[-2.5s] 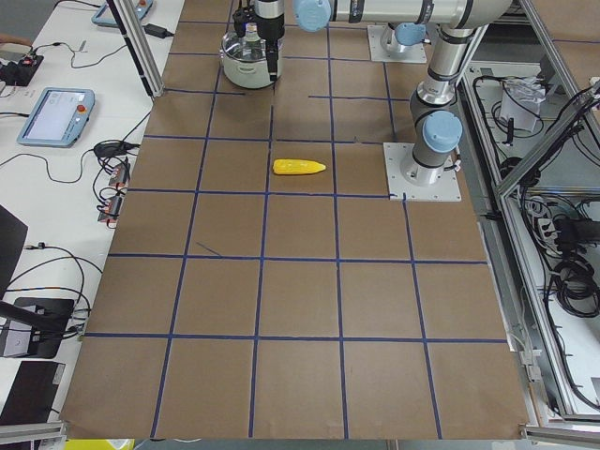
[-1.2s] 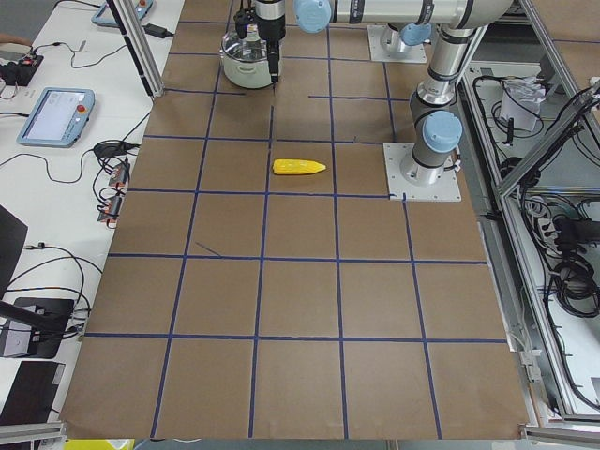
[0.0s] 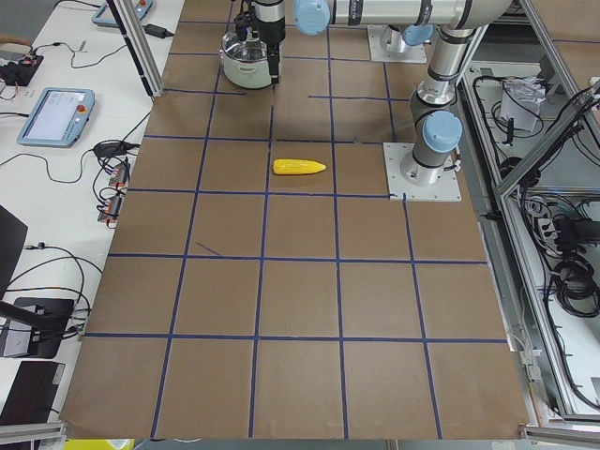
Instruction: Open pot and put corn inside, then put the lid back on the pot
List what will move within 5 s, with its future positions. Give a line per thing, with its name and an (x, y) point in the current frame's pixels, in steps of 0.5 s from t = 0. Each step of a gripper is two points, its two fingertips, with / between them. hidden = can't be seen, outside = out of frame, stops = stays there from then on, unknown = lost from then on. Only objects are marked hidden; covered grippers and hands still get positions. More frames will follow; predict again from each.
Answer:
glass pot lid: (250, 42) (250, 42) (250, 42) (250, 42) (250, 42) (251, 40) (251, 39) (265, 23) (279, 7) (302, 2) (310, 0)
robot's left gripper: (275, 83)/(275, 65) (275, 83)/(275, 65) (275, 83)/(275, 65) (275, 83)/(275, 65) (274, 83)/(274, 65) (275, 83)/(274, 65) (275, 98)/(276, 80) (273, 129)/(275, 109) (286, 162)/(287, 142) (290, 175)/(292, 157) (291, 171)/(292, 162)
robot's right gripper: (255, 38)/(253, 26) (254, 39)/(252, 27) (250, 39)/(249, 26) (252, 42)/(250, 31) (252, 42)/(250, 32) (252, 41)/(251, 33) (255, 38)/(253, 30) (257, 28)/(255, 21) (277, 2)/outside outside outside

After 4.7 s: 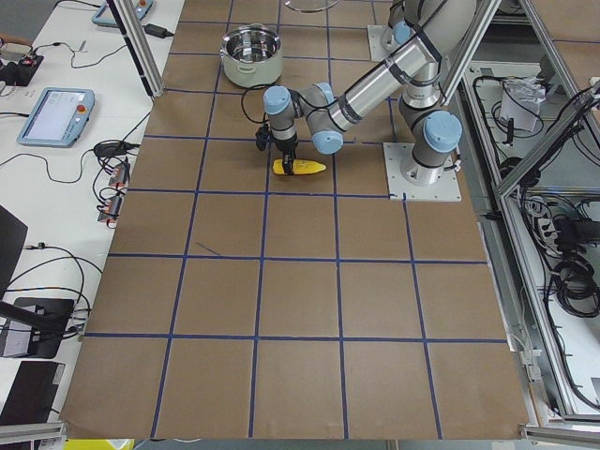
yellow corn cob: (298, 167) (293, 154) (279, 121) (258, 77) (245, 47) (243, 40) (244, 45) (246, 48) (250, 50) stops
robot's left gripper: (292, 175)/(294, 159) (290, 165)/(290, 159) (275, 128)/(276, 122) (254, 78)/(254, 73) (238, 50)/(240, 45) (236, 46)/(238, 41) (237, 50)/(239, 46) (236, 55)/(241, 40) (229, 56)/(236, 39) (233, 69)/(239, 53) (265, 91)/(267, 73)
robot's right gripper: outside outside outside outside outside outside outside outside outside outside (264, 11)/(262, 5)

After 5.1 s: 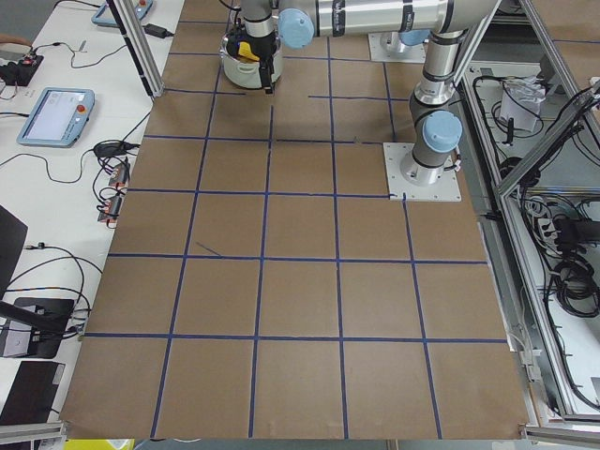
robot's right gripper: (261, 13)/(259, 7) (249, 26)/(247, 20) (249, 35)/(247, 28) stops

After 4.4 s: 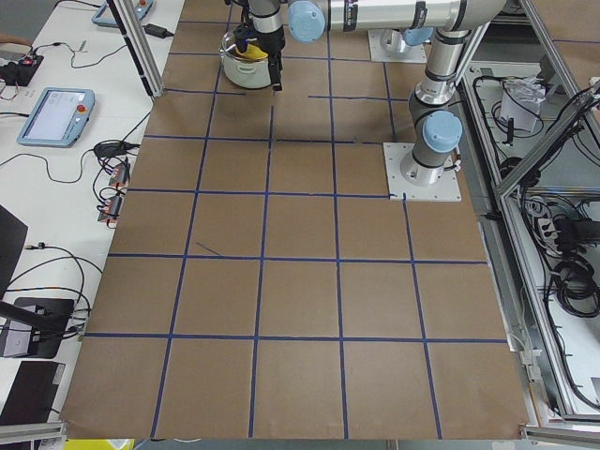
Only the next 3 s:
robot's left gripper: (279, 90)/(279, 71) (279, 90)/(279, 72) (278, 90)/(279, 72) (278, 91)/(278, 72) (278, 89)/(278, 70) (274, 87)/(274, 68) (280, 76)/(281, 57)
robot's right gripper: (252, 39)/(250, 32) (251, 39)/(249, 30) (253, 31)/(249, 19) outside outside outside outside

